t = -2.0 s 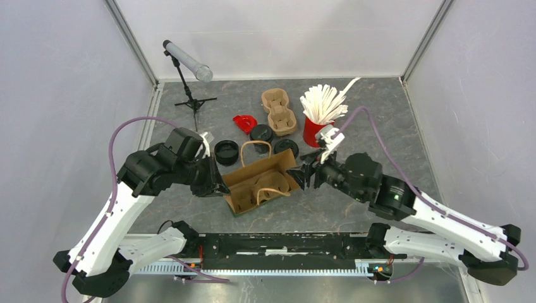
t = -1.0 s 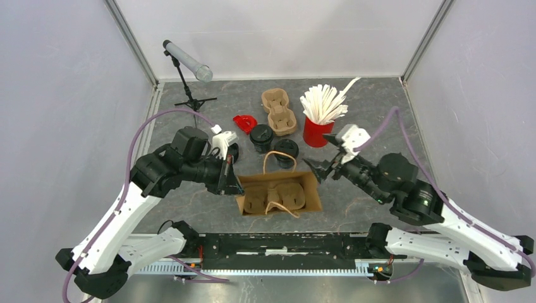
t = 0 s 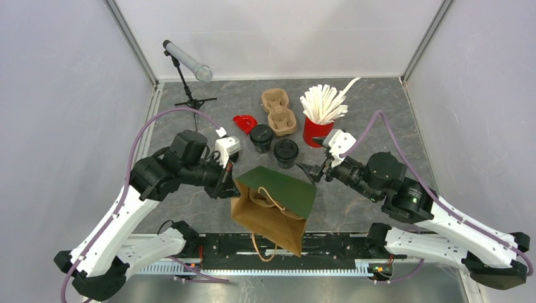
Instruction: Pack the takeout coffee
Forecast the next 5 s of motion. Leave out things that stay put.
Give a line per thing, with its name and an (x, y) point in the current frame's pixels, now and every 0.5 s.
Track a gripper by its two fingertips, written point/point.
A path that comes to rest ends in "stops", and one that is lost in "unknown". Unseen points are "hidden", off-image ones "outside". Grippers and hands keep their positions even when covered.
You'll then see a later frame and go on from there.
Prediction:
green and brown paper bag: (274, 208) (280, 198) (280, 193) (276, 193) (276, 193) (276, 193) (274, 194) (275, 186) (259, 195) (240, 208) (241, 192)
brown pulp cup carrier: (275, 200) (278, 201) (279, 202) (276, 203) (276, 203) (275, 203) (274, 203) hidden hidden hidden (242, 187)
robot's left gripper: (240, 194)/(240, 194) (245, 190)/(245, 190) (248, 182)/(260, 181) (235, 152)/(258, 156) (279, 129)/(293, 144) (297, 149)/(305, 165) (295, 165)/(296, 166) (277, 144)/(277, 144) (244, 139)/(244, 139) (219, 161)/(219, 161) (214, 160)/(219, 153)
robot's right gripper: (295, 160)/(310, 139) (294, 154)/(311, 132) (311, 136)/(333, 123) (317, 150)/(339, 143) (324, 159)/(344, 153) (348, 159)/(368, 156) (347, 159)/(367, 156) (337, 155)/(358, 151) (324, 149)/(346, 143) (316, 153)/(337, 145) (306, 155)/(327, 145)

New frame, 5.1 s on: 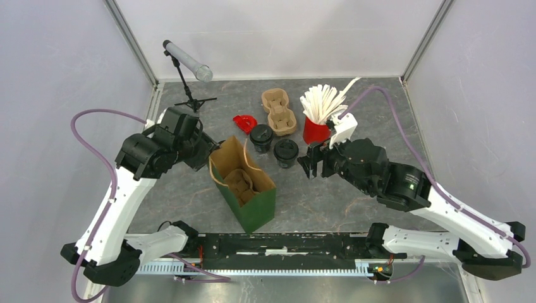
green and brown paper bag: (243, 184) (240, 184) (240, 184) (242, 186) (237, 188) (237, 187) (241, 184) (244, 182) (241, 182) (244, 182) (259, 179)
brown pulp cup carrier: (242, 187) (240, 187) (240, 187) (242, 190) (239, 194) (240, 194) (244, 190) (248, 188) (246, 188) (249, 187) (261, 185)
robot's left gripper: (210, 157)/(219, 146) (201, 139)/(228, 134) (212, 143)/(232, 151) (229, 152)/(229, 152) (216, 156)/(216, 156) (215, 160)/(215, 160) (219, 159)/(219, 159) (209, 164)/(209, 164) (209, 165)/(209, 165) (208, 166)/(208, 166) (229, 156)/(229, 156)
robot's right gripper: (298, 157)/(319, 146) (292, 158)/(312, 147) (301, 153)/(324, 137) (302, 152)/(325, 138) (288, 135)/(310, 126) (269, 139)/(287, 127) (275, 145)/(293, 130) (279, 151)/(296, 137) (279, 152)/(296, 139) (273, 144)/(289, 131) (288, 117)/(309, 108)

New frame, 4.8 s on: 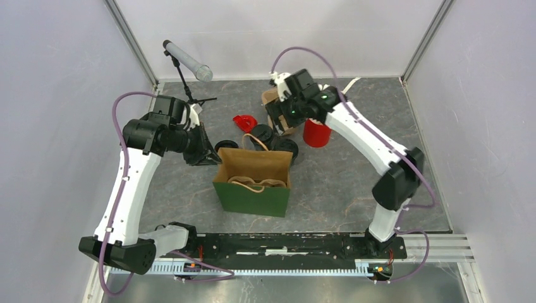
green and brown paper bag: (253, 182) (275, 177) (290, 178) (297, 180) (303, 179) stops
brown pulp cup carrier: (255, 187) (276, 185) (291, 185) (296, 186) (300, 185) stops
robot's left gripper: (221, 162)/(221, 162) (249, 150)/(249, 150) (260, 158)/(260, 158) (255, 156)/(265, 151) (232, 125)/(256, 123) (245, 124)/(266, 126) (251, 128)/(270, 132) (253, 128)/(271, 133) (251, 128)/(269, 135) (252, 129)/(269, 136) (257, 129)/(275, 137)
robot's right gripper: (276, 129)/(294, 118) (304, 130)/(322, 125) (320, 165)/(334, 164) (332, 164)/(332, 164) (338, 163)/(338, 163) stops

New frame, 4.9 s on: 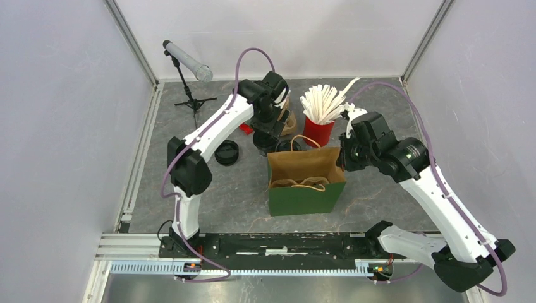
green and brown paper bag: (305, 181) (306, 181) (306, 181) (307, 179) (306, 182) (304, 186) (288, 184) (262, 178) (256, 173) (263, 176) (268, 173)
black lidded coffee cup: (265, 141) (263, 131) (279, 153) (290, 172) hidden hidden hidden hidden hidden hidden hidden
robot's left gripper: (257, 131)/(275, 139) (249, 113)/(270, 121) (260, 135)/(277, 154) (276, 152)/(286, 177) (288, 169)/(295, 195) (287, 169)/(294, 195) (269, 158)/(278, 184) (239, 152)/(252, 176) (238, 155)/(253, 178) (238, 164)/(252, 187) (244, 163)/(255, 186)
robot's right gripper: (338, 162)/(338, 162) (340, 165)/(340, 165) (338, 162)/(338, 162) (339, 164)/(343, 163) (336, 142)/(348, 139) (329, 152)/(340, 148) (318, 148)/(318, 148) (281, 143)/(281, 143) (282, 146)/(282, 146) (292, 154)/(292, 154) (297, 156)/(297, 156)

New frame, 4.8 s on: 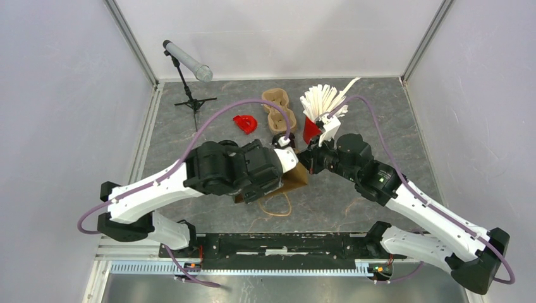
robot's left gripper: (242, 163)/(255, 186) (249, 162)/(259, 185) (252, 167)/(260, 190) (259, 164)/(268, 188) (258, 163)/(266, 188) (260, 168)/(265, 193) (260, 175)/(263, 199) (260, 175)/(262, 198) (263, 174)/(264, 197) (259, 175)/(259, 198) (258, 169)/(259, 191)
robot's right gripper: (296, 154)/(296, 154) (296, 155)/(296, 155) (295, 158)/(295, 158) (296, 155)/(296, 155) (294, 158)/(294, 158) (298, 160)/(298, 160) (299, 165)/(299, 165) (298, 166)/(298, 166) (298, 170)/(302, 169) (301, 172)/(301, 172) (298, 173)/(298, 173)

